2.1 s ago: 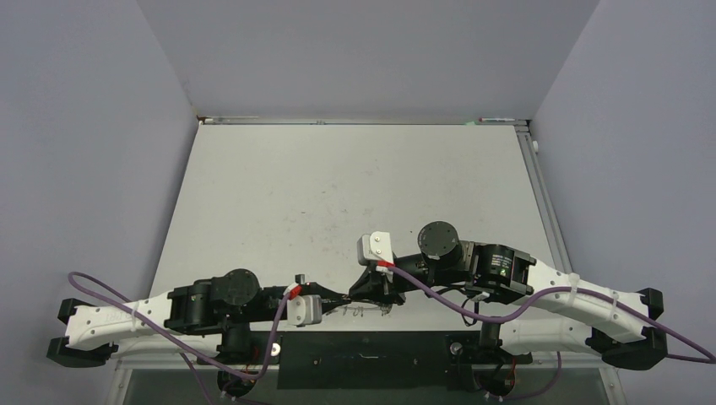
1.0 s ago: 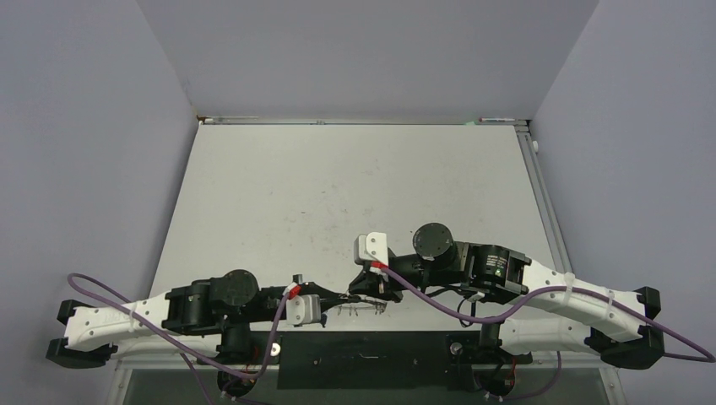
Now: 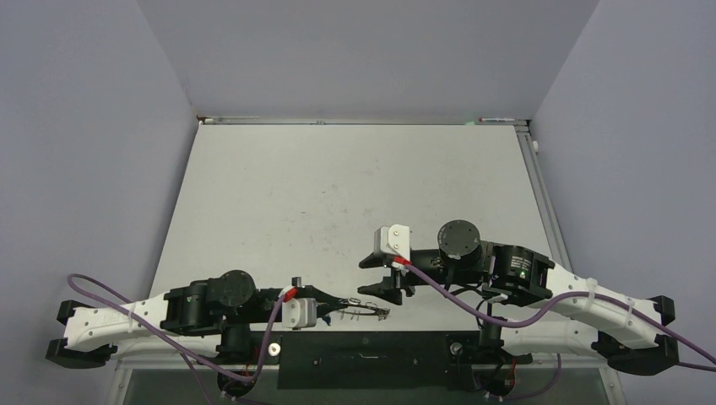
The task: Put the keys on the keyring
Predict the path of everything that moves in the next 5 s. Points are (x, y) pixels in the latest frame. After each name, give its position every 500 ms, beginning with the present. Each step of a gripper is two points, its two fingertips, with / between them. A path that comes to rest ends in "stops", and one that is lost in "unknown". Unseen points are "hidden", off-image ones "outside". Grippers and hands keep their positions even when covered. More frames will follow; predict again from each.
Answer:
large metal keyring with clips: (360, 308) (360, 309) (359, 310) (358, 310) (343, 316) (352, 309) (354, 307) (352, 308) (352, 305) stops
robot's left gripper: (348, 301)/(348, 305) (348, 301)/(348, 305) (347, 301)/(347, 305) (346, 301)/(347, 304) (344, 292)/(345, 312) (336, 281)/(338, 307) (346, 286)/(348, 301) (351, 291)/(352, 297) (350, 289)/(351, 292) (344, 284)/(345, 287) (351, 284)/(351, 287)
robot's right gripper: (358, 289)/(359, 266) (352, 301)/(350, 282) (346, 304)/(345, 291) (343, 301)/(342, 296) (342, 303)/(341, 298) (349, 297)/(349, 292) (351, 295)/(351, 290) (353, 298)/(352, 294) (351, 305)/(351, 284) (362, 295)/(365, 268) (351, 290)/(355, 276)

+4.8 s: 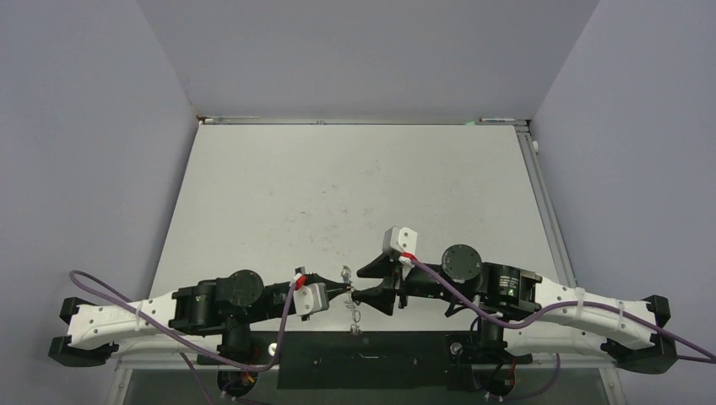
robot's right gripper: (352, 294)/(356, 274) (347, 292)/(351, 279) (350, 288)/(352, 283) (353, 284)/(355, 281) (352, 285)/(354, 282) (351, 289)/(356, 281) (361, 291)/(368, 269) (348, 303)/(350, 277) (345, 300)/(346, 283) (341, 298)/(342, 287) (341, 295)/(342, 289)

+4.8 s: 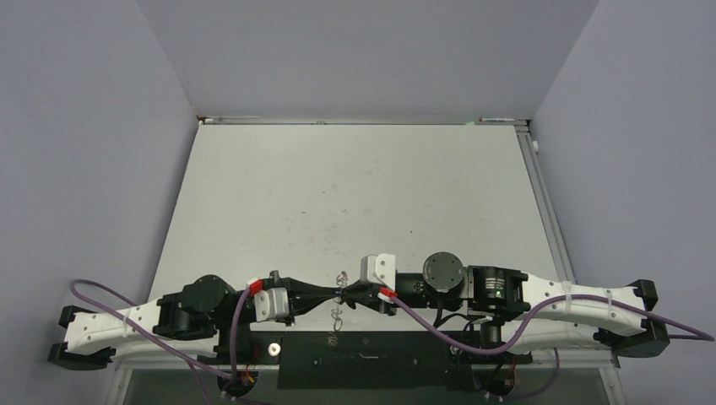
large metal keyring with clips: (338, 305) (338, 304) (339, 304) (342, 307) (344, 314) (340, 319) stops
robot's left gripper: (339, 289)/(340, 293) (339, 288)/(340, 299) (326, 274)/(331, 304) (324, 268)/(331, 303) (330, 285)/(334, 310) (340, 294)/(342, 314) (341, 293)/(343, 315) (337, 291)/(340, 308) (340, 298)/(341, 306) (340, 293)/(341, 308) (341, 302)/(341, 305)
robot's right gripper: (341, 295)/(342, 290) (341, 294)/(341, 289) (340, 290)/(341, 285) (345, 290)/(346, 285) (355, 306)/(356, 301) (352, 311)/(353, 306) (349, 312)/(349, 308) (344, 311)/(344, 306) stops

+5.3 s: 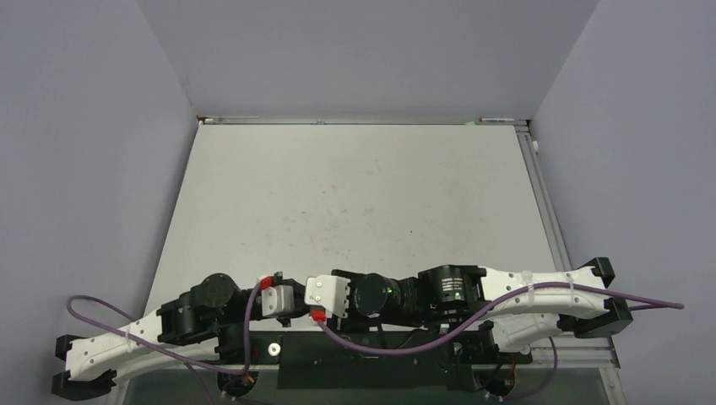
large metal keyring with clips: (339, 313) (339, 307) (335, 309) (336, 308) (334, 309) (333, 310) (333, 310) (332, 310) (328, 310) stops
robot's left gripper: (334, 296)/(335, 299) (331, 292)/(331, 295) (331, 293)/(331, 296) (331, 294)/(331, 297) (331, 295)/(332, 298) (331, 294)/(332, 297) (331, 294)/(331, 297) (331, 294)/(331, 297) (328, 295)/(329, 298) (320, 293)/(321, 296) (315, 290)/(315, 294)
robot's right gripper: (337, 314)/(339, 290) (350, 300)/(356, 276) (337, 302)/(343, 285) (334, 293)/(338, 281) (336, 300)/(340, 285) (335, 303)/(339, 288) (336, 300)/(338, 288) (335, 299)/(335, 294) (333, 299)/(334, 295) (328, 301)/(330, 293) (330, 309)/(334, 292)

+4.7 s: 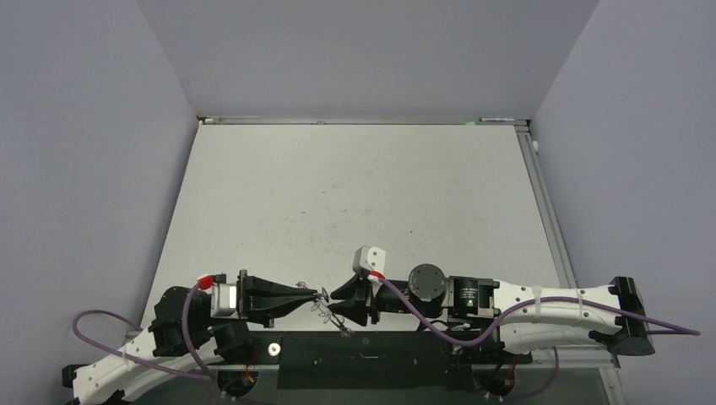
robot's left gripper: (316, 291)/(316, 294) (315, 291)/(316, 294) (316, 292)/(316, 295) (316, 292)/(316, 296) (316, 292)/(316, 296) (316, 292)/(316, 295) (316, 291)/(317, 295) (309, 279)/(312, 306) (309, 280)/(310, 296) (328, 283)/(329, 300) (337, 287)/(338, 297)
robot's right gripper: (328, 307)/(330, 295) (332, 303)/(336, 281) (328, 304)/(329, 288) (324, 303)/(325, 289) (322, 300)/(323, 290) (320, 298)/(321, 292) (321, 297)/(321, 292) (326, 293)/(326, 288) (335, 291)/(335, 287) (341, 300)/(341, 296) (341, 301)/(341, 297)

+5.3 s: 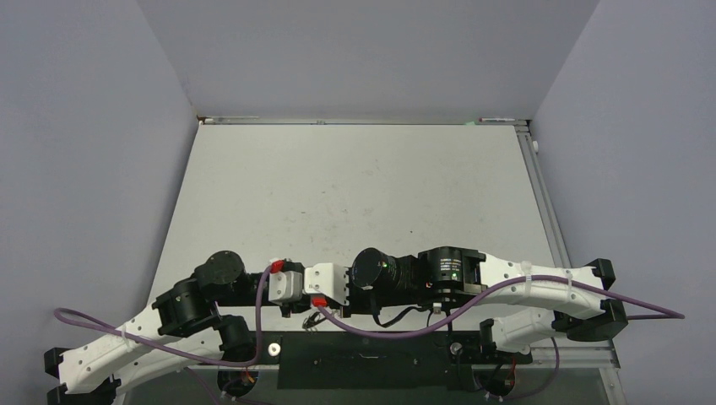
large metal keyring with clips: (324, 307) (327, 307) (332, 309) (335, 310) (336, 309) (335, 311) (334, 309) (332, 308) (326, 310) (318, 317) (309, 317)
blue-headed key: hidden hidden (341, 295) (340, 295) (334, 293) (329, 304) (335, 299) (331, 296) (325, 296) (320, 299) (315, 301)
robot's left gripper: (338, 288)/(338, 297) (338, 293)/(338, 296) (336, 295)/(336, 298) (336, 296)/(336, 299) (335, 296)/(335, 299) (334, 295)/(335, 298) (334, 295)/(334, 298) (330, 294)/(330, 297) (324, 296)/(324, 299) (316, 297)/(316, 300) (306, 297)/(306, 301)
robot's right gripper: (341, 301)/(340, 296) (340, 299)/(340, 295) (355, 300)/(358, 274) (340, 301)/(343, 283) (336, 303)/(339, 287) (336, 299)/(337, 291) (336, 299)/(336, 294) (334, 298)/(335, 294) (330, 299)/(331, 294) (319, 303)/(319, 299) (310, 305)/(310, 300)

